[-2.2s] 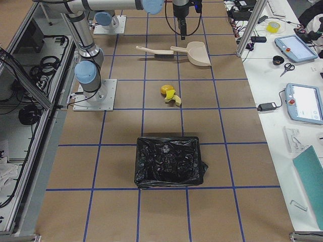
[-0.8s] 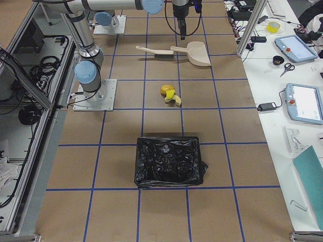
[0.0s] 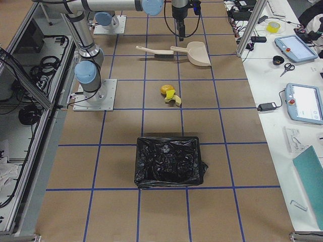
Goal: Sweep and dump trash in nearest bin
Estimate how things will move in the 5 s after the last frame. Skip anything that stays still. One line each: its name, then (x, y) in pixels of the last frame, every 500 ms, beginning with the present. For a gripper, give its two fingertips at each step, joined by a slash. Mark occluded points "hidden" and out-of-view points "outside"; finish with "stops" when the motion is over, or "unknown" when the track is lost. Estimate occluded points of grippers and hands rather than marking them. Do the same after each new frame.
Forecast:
beige hand brush with black bristles: (157, 52) (157, 52) (157, 52) (157, 52) (157, 52) (157, 52) (157, 52) (157, 52) (157, 53) (161, 49) (166, 44)
robot's left gripper: outside outside/(163, 5) (155, 13)/(154, 20) (148, 28)/(146, 34) (143, 33)/(141, 40) (144, 39)/(141, 46) (144, 44)/(142, 51) (143, 48)/(142, 52) (143, 49)/(143, 51) (144, 47)/(143, 49) (150, 42)/(149, 44)
robot's right gripper: (179, 30)/(181, 41) (180, 38)/(182, 48) (177, 41)/(180, 51) (175, 41)/(177, 50) (176, 41)/(177, 50) (174, 43)/(176, 51) (173, 44)/(175, 52) (173, 45)/(174, 52) (172, 48)/(173, 51) (174, 46)/(175, 49) (171, 49)/(173, 52)

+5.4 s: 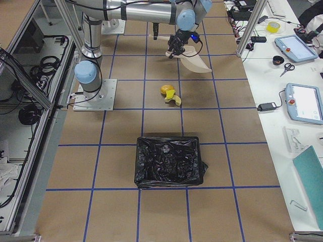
beige dustpan: (192, 59) (182, 71) (174, 82) (171, 92) (168, 101) (168, 109) (169, 115) (169, 118) stops
robot's left gripper: (156, 37)/(156, 39) (156, 39)/(157, 41) (156, 44)/(157, 46) (154, 53)/(155, 55) (154, 64)/(155, 66) (151, 73)/(153, 75) (148, 78)/(150, 80) (144, 82)/(146, 84) (145, 85)/(147, 87) (147, 86)/(148, 88) (149, 93)/(150, 95)
robot's right gripper: (168, 54)/(170, 58) (156, 65)/(160, 69) (153, 82)/(157, 87) (152, 104)/(157, 108) (155, 113)/(161, 116) (163, 126)/(170, 129) (167, 131)/(173, 132) (165, 132)/(171, 132) (163, 133)/(170, 133) stops

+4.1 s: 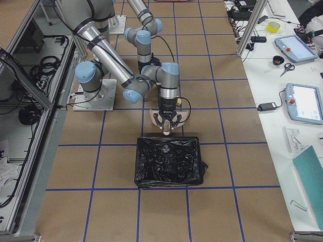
beige dustpan: (168, 119) (168, 118) (167, 117) (167, 117) (167, 116) (167, 116) (169, 115) (172, 113) (174, 114) (175, 122) (169, 140)
beige hand brush with black bristles: hidden hidden hidden (163, 103) hidden hidden hidden hidden (176, 50) (172, 44) (167, 43)
orange bread roll: hidden hidden hidden (163, 109) (163, 109) (163, 109) (164, 108) (166, 106) (168, 107) (169, 113) (163, 130)
yellow sponge piece: hidden hidden hidden (176, 110) (176, 110) (177, 110) (178, 109) (181, 109) (183, 110) (185, 118) hidden
robot's left gripper: (145, 85)/(147, 87) (148, 87)/(149, 90) (150, 95)/(150, 98) (146, 101)/(145, 103) (141, 98)/(140, 100) (143, 88)/(143, 91) (144, 80)/(145, 82) (156, 59)/(156, 62) (161, 45)/(161, 48) (157, 38)/(157, 40) (152, 36)/(152, 39)
robot's right gripper: (163, 134)/(169, 134) (162, 133)/(168, 134) (162, 134)/(168, 134) (163, 133)/(169, 134) (164, 133)/(170, 134) (165, 133)/(171, 133) (166, 134)/(172, 133) (166, 135)/(172, 135) (170, 136)/(177, 136) (168, 146)/(175, 147) (162, 172)/(169, 173)

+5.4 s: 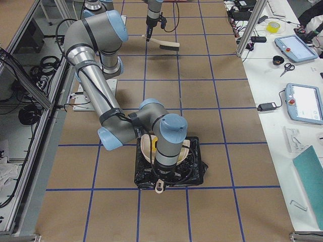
beige dustpan: (164, 155) (164, 161) (165, 164) (167, 161) (169, 159) (164, 154) (159, 150) (159, 146) (166, 142) (175, 135) (186, 122)
beige hand brush with black bristles: (163, 43) (160, 45) (158, 47) (158, 48) (157, 48) (158, 48) (159, 48) (160, 47) (160, 47) (159, 47) hidden
orange bread roll: (158, 144) (157, 151) (156, 155) hidden hidden hidden hidden (177, 151) stops
yellow sponge piece: hidden hidden (179, 163) (181, 159) (182, 156) (180, 152) (178, 148) (176, 145) hidden hidden hidden
robot's left gripper: (149, 38)/(148, 40) (146, 41)/(146, 43) (144, 42)/(144, 45) (143, 43)/(142, 45) (143, 43)/(143, 45) (144, 42)/(143, 45) stops
robot's right gripper: (154, 188)/(163, 189) (148, 196)/(156, 199) (153, 190)/(161, 194) (153, 183)/(161, 188) (147, 174)/(155, 179) (138, 166)/(146, 171) (135, 152)/(143, 158) (135, 152)/(143, 157) (141, 149)/(149, 154) (147, 142)/(155, 146) (160, 127)/(167, 130)

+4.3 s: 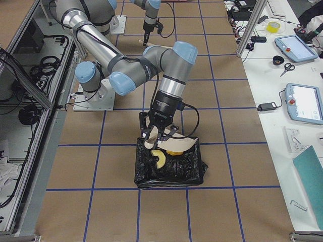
beige dustpan: (171, 141) (181, 128) (192, 114) (197, 105) (197, 99) (197, 91) (199, 83) (205, 70) (212, 57) (211, 52) (206, 50)
robot's left gripper: (146, 43)/(145, 45) (146, 43)/(145, 45) (146, 42)/(145, 45) (146, 41)/(146, 45) (153, 29)/(152, 37) (167, 9)/(168, 16) outside/(170, 7) outside/(170, 2) outside/(169, 1) outside outside
robot's right gripper: (145, 146)/(153, 150) (152, 135)/(160, 138) (165, 117)/(171, 120) (167, 107)/(171, 111) (167, 99)/(171, 103) (167, 87)/(169, 91) (170, 77)/(172, 81) (181, 65)/(182, 68) (187, 54)/(188, 57) (187, 42)/(188, 46) (184, 40)/(184, 43)

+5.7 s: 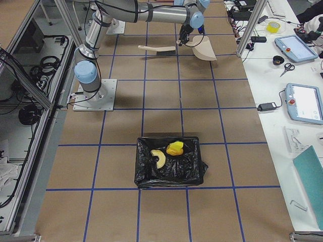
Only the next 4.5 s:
robot's right gripper: (179, 43)/(179, 46) (177, 43)/(178, 46) (177, 43)/(178, 46) (176, 43)/(177, 46) (176, 43)/(176, 46) (177, 41)/(178, 48) (184, 34)/(184, 43) (183, 24)/(182, 34) (184, 21)/(182, 32) (185, 29)/(184, 39)

